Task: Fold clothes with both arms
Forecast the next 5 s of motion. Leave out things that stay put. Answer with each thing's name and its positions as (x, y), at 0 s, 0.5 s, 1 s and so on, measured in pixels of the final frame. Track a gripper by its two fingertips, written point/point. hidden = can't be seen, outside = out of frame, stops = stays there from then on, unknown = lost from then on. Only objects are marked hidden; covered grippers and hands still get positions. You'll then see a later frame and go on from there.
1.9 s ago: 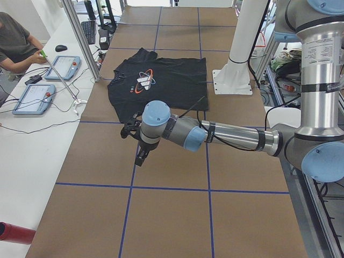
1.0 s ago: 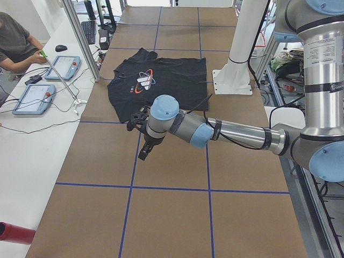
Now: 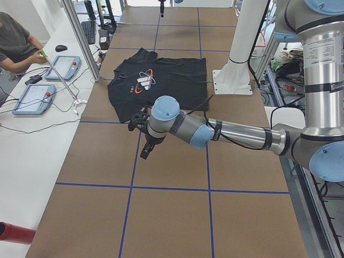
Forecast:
robot's left gripper: (145, 155)/(155, 139) (145, 153)/(155, 138) (145, 151)/(156, 136) (145, 150)/(156, 136) (145, 151)/(156, 136) (145, 151)/(156, 136) (145, 151)/(156, 137) (145, 152)/(156, 137) (146, 152)/(156, 137) (140, 135)/(149, 121) (127, 116)/(134, 103)
robot's right gripper: (160, 19)/(161, 15) (148, 35)/(149, 31) (143, 45)/(143, 42) (143, 49)/(143, 46) (143, 49)/(142, 47) (142, 48)/(142, 48) (140, 51)/(140, 51) (139, 61)/(139, 61) (137, 66)/(137, 66) (136, 68)/(138, 64) (147, 59)/(149, 56)

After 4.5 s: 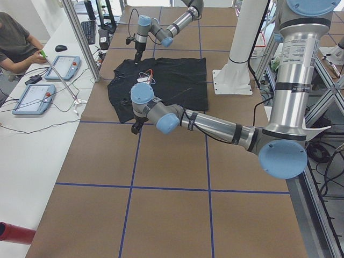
robot's left gripper: (139, 133)/(149, 119) (126, 115)/(134, 103) (118, 118)/(124, 107) (119, 120)/(124, 113) (118, 123)/(121, 117) (118, 123)/(122, 118) (119, 123)/(122, 118) (119, 123)/(122, 118) (120, 123)/(122, 119) (122, 113)/(122, 113) (127, 89)/(127, 89)
robot's right gripper: (136, 68)/(139, 64) (148, 59)/(150, 55) (154, 54)/(156, 50) (154, 53)/(157, 50) (154, 54)/(157, 50) (154, 54)/(157, 50) (154, 54)/(157, 51) (154, 54)/(157, 51) (154, 54)/(156, 51) (154, 53)/(157, 50) (156, 50)/(158, 46)

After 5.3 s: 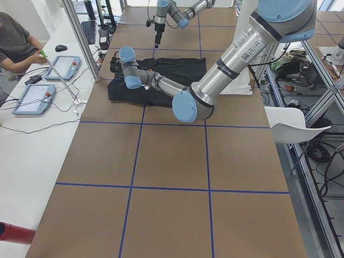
robot's left gripper: (130, 79)/(130, 79) (129, 77)/(129, 77) (129, 76)/(129, 72) (137, 77)/(138, 64) (148, 79)/(150, 65) (152, 80)/(155, 66) (153, 77)/(156, 63) (153, 77)/(156, 63) (153, 78)/(156, 63) (152, 79)/(155, 65) (152, 84)/(154, 70)
robot's right gripper: (157, 48)/(159, 45) (157, 48)/(159, 44) (158, 48)/(160, 44) (164, 48)/(168, 45) (178, 51)/(185, 48) (193, 54)/(200, 51) (202, 58)/(208, 54) (204, 59)/(209, 56) (205, 60)/(208, 58) stops

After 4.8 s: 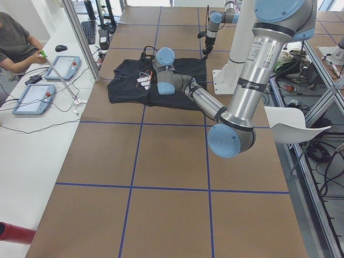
robot's left gripper: (152, 80)/(155, 66) (160, 95)/(160, 81) (182, 104)/(178, 93) (200, 106)/(195, 97) (207, 111)/(202, 103) (209, 111)/(204, 104) (211, 111)/(206, 105) (208, 107)/(208, 107) (208, 102)/(208, 102) (212, 92)/(212, 92) (216, 82)/(216, 82)
robot's right gripper: (206, 59)/(206, 59) (206, 58)/(206, 58) (206, 57)/(206, 57) (206, 56)/(206, 56) (206, 56)/(206, 56) (206, 56)/(206, 56) (206, 56)/(206, 56) (206, 56)/(206, 56) (206, 55)/(206, 55) (207, 50)/(207, 50) (209, 46)/(209, 46)

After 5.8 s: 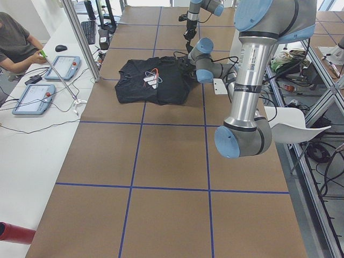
black printed T-shirt: (156, 80) (151, 80) (147, 79) stops
robot's left gripper: (183, 73)/(183, 73) (153, 80)/(153, 80) (137, 90)/(137, 90) (125, 96)/(125, 96) (122, 99)/(120, 93) (123, 97)/(119, 88) (123, 96)/(120, 88) (123, 96)/(120, 87) (124, 97)/(121, 89) (124, 98)/(121, 90) (125, 100)/(122, 92)
robot's right gripper: (189, 45)/(189, 45) (164, 42)/(164, 42) (149, 42)/(149, 42) (141, 49)/(141, 49) (137, 51)/(140, 50) (141, 52)/(148, 49) (159, 54)/(165, 51) (164, 56)/(170, 54) (166, 59)/(172, 57) (167, 59)/(171, 58) (169, 57)/(169, 57)

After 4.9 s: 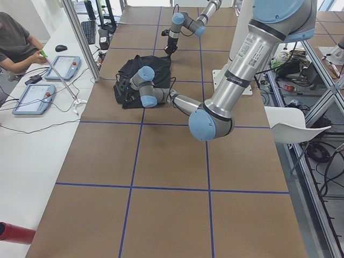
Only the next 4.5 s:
black printed T-shirt: (144, 81) (159, 75) (172, 69) (176, 69) (180, 70) (180, 70) (178, 71) (171, 74) (164, 76) (160, 78)
robot's left gripper: (125, 100)/(121, 91) (126, 97)/(123, 89) (131, 92)/(128, 84) (143, 85)/(140, 76) (167, 89)/(163, 81) (180, 93)/(176, 85) (181, 94)/(177, 88) (172, 91)/(172, 90) (138, 86)/(138, 86) (121, 81)/(121, 80)
robot's right gripper: (169, 58)/(169, 58) (179, 50)/(179, 50) (206, 51)/(206, 51) (217, 53)/(220, 50) (200, 46)/(207, 41) (187, 44)/(195, 40) (186, 44)/(194, 40) (184, 43)/(193, 39) (183, 41)/(191, 38) (179, 43)/(188, 40)

